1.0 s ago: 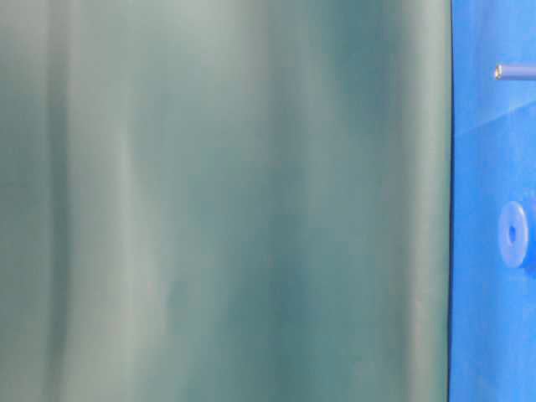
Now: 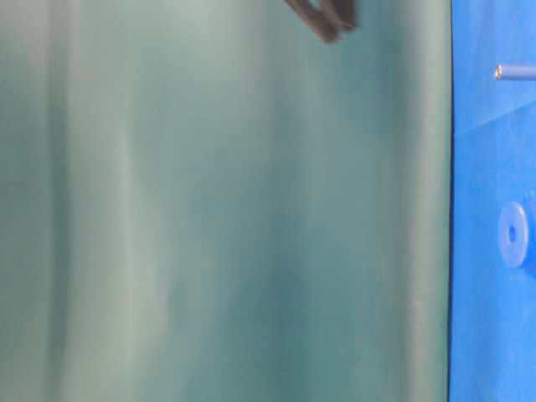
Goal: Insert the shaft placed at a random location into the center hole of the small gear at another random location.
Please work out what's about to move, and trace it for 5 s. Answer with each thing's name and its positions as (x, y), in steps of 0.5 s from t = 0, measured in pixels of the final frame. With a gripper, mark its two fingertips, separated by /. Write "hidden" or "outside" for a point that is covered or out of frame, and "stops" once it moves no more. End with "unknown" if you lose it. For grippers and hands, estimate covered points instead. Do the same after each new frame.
light blue shaft with metal tip: (529, 73) (529, 73) (529, 73) (528, 73) (486, 71) (448, 70) (442, 150) (437, 218) (453, 236) (498, 237) (519, 239)
black robot gripper: (351, 28)/(332, 40) (403, 46)/(388, 55) (455, 64)/(444, 69) (505, 82)/(497, 83) (461, 81)/(454, 81) (422, 80)/(416, 81) (417, 161)/(410, 162) (413, 229)/(406, 230) (429, 249)/(422, 249) (474, 252)/(466, 251) (495, 252)/(487, 251)

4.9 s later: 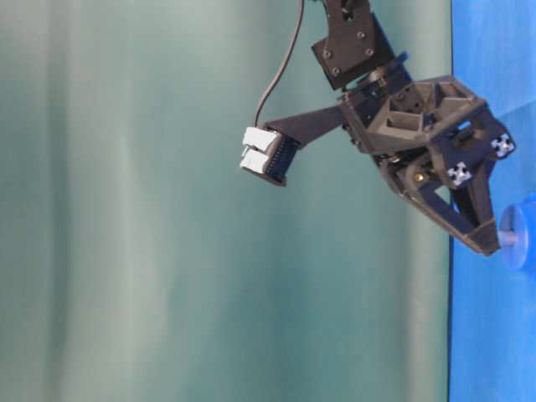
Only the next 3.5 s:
light blue shaft with metal tip: (516, 239) (526, 239) (532, 239) stops
black robot gripper: (492, 252)/(484, 251) (503, 252)/(495, 251) (512, 253)/(496, 248) (496, 255)/(467, 243) (444, 256)/(417, 243) (402, 238)/(377, 227) (397, 152)/(372, 152) (393, 83)/(368, 91)

